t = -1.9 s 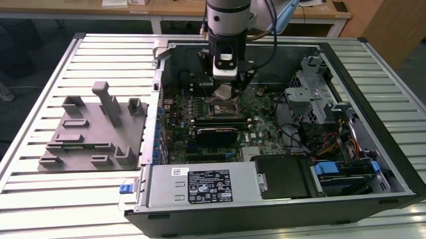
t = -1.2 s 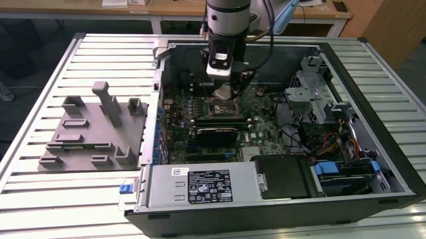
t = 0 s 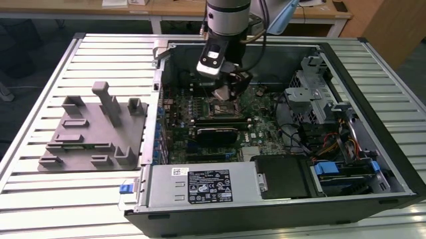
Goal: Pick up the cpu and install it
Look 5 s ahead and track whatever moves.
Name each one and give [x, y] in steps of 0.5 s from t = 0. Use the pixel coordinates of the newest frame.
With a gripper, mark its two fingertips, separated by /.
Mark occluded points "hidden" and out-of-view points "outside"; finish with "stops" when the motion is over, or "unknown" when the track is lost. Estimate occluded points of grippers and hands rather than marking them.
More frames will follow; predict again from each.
gripper: [231, 99]/[221, 89] [231, 100]/[221, 89] [230, 101]/[222, 90] [229, 102]/[222, 90] [228, 102]/[223, 90] [227, 104]/[223, 91] [226, 104]/[223, 91] [226, 104]/[223, 91] [228, 105]/[225, 92] [229, 106]/[227, 94] [229, 108]/[227, 96]

